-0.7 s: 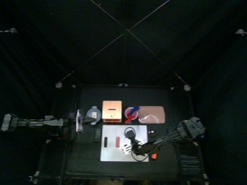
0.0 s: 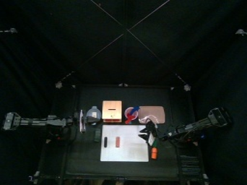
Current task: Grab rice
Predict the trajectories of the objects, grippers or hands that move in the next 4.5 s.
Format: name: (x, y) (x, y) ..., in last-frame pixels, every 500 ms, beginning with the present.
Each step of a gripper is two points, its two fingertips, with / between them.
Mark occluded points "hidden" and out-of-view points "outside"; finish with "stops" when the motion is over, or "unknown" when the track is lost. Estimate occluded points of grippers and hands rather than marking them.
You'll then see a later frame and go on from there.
robot's left gripper: (98, 121)/(98, 121) (99, 120)/(99, 120) (99, 120)/(99, 120) (101, 113)/(101, 121) (99, 111)/(102, 115) (91, 111)/(97, 113) (91, 114)/(98, 115) (93, 115)/(100, 116) stops
robot's right gripper: (138, 137)/(140, 132) (140, 131)/(142, 125) (140, 128)/(142, 123) (140, 128)/(142, 122) (141, 128)/(143, 122) (141, 127)/(144, 121) stops

